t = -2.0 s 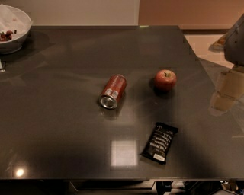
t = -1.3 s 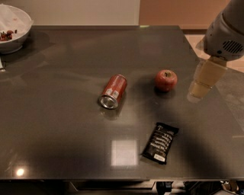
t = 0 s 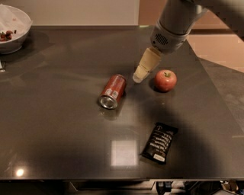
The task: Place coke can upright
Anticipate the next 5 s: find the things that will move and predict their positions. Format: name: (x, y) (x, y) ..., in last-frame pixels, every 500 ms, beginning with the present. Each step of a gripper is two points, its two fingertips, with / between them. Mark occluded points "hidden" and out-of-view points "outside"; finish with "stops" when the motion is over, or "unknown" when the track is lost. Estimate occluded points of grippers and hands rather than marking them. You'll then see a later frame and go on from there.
robot gripper: (136, 81)/(164, 46) (125, 78)/(162, 49) (118, 78)/(160, 51) (111, 79)/(155, 54) (100, 81)/(147, 59) (94, 82)/(145, 65) (92, 82)/(144, 70) (91, 83)/(144, 76) (92, 85)/(141, 82) (97, 89)/(132, 88) (100, 89)/(124, 89)

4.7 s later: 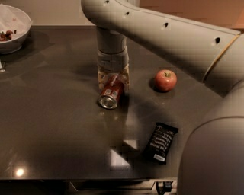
red coke can: (112, 91) (111, 88) (107, 84) (101, 80) (96, 75) (94, 74) (97, 77) (103, 79) (109, 79) (112, 80) (113, 83)
robot gripper: (101, 90)/(127, 91) (99, 87)/(123, 87) (94, 83)/(118, 80) (88, 78)/(110, 72) (83, 75)/(101, 65) (82, 75)/(97, 63) (86, 80)/(97, 64) (93, 81)/(101, 66) (99, 80)/(107, 66) (102, 82)/(111, 68) (104, 85)/(112, 71)

